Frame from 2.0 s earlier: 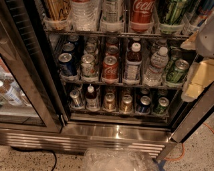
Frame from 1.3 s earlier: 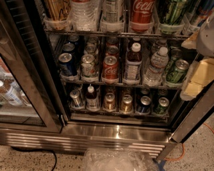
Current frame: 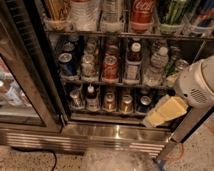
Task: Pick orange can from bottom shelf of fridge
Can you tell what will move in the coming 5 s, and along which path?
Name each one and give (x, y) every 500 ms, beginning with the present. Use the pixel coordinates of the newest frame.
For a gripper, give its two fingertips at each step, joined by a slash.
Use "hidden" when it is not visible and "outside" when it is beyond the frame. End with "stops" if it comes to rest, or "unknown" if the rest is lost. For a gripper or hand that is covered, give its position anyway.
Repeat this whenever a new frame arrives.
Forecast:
robot gripper with yellow fingers: (146, 124)/(167, 80) (133, 128)/(160, 90) (125, 132)/(155, 99) (119, 136)/(151, 108) (113, 140)/(147, 116) (118, 134)/(155, 115) (122, 128)/(164, 114) (130, 119)/(173, 110) (128, 117)/(171, 109) (126, 116)/(169, 110) (121, 114)/(164, 110)

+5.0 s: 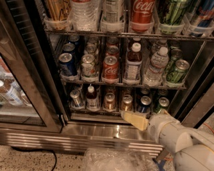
robot gripper with yellow fingers: (121, 114)/(164, 110) (116, 119)/(156, 113) (100, 124)/(137, 115) (88, 126)/(123, 115) (90, 124)/(125, 115) (93, 122)/(128, 116) (101, 116)/(135, 115) (105, 112)/(137, 113) (108, 111)/(138, 113) (110, 110)/(137, 113) (112, 110)/(137, 113)

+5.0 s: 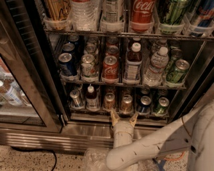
robot gripper with yellow fingers: (112, 110)/(137, 113) (113, 107)/(137, 111) (115, 105)/(138, 110) (118, 104)/(138, 108) (119, 102)/(138, 105) (120, 99)/(139, 102) (120, 99)/(137, 101) (121, 98)/(137, 101) (121, 98)/(136, 101) (120, 100)/(136, 102) (119, 103)/(136, 104)

